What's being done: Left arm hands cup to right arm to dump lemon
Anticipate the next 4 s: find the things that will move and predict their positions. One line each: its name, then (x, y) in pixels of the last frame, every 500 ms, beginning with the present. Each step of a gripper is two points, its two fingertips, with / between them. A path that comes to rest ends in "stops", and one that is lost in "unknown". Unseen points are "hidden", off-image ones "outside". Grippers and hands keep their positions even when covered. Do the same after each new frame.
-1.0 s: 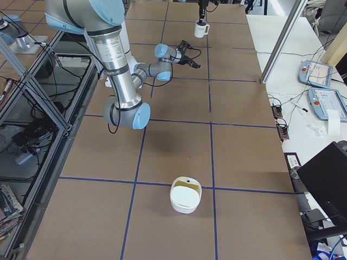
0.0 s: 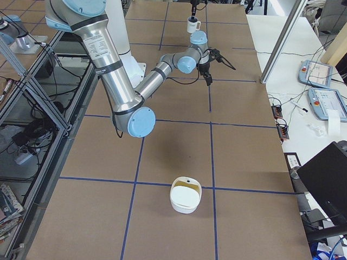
robot's left gripper: (192, 20)/(192, 21) (190, 23)/(190, 23) (191, 25)/(191, 25) (193, 21)/(193, 24) (197, 5)/(195, 10) outside outside outside outside/(185, 0)
robot's right gripper: (202, 76)/(209, 85) (209, 91)/(216, 102) (210, 103)/(218, 116) (207, 109)/(215, 122) (198, 126)/(205, 141) (187, 144)/(191, 162) (183, 149)/(186, 167) (182, 150)/(184, 168) (182, 153)/(184, 171)

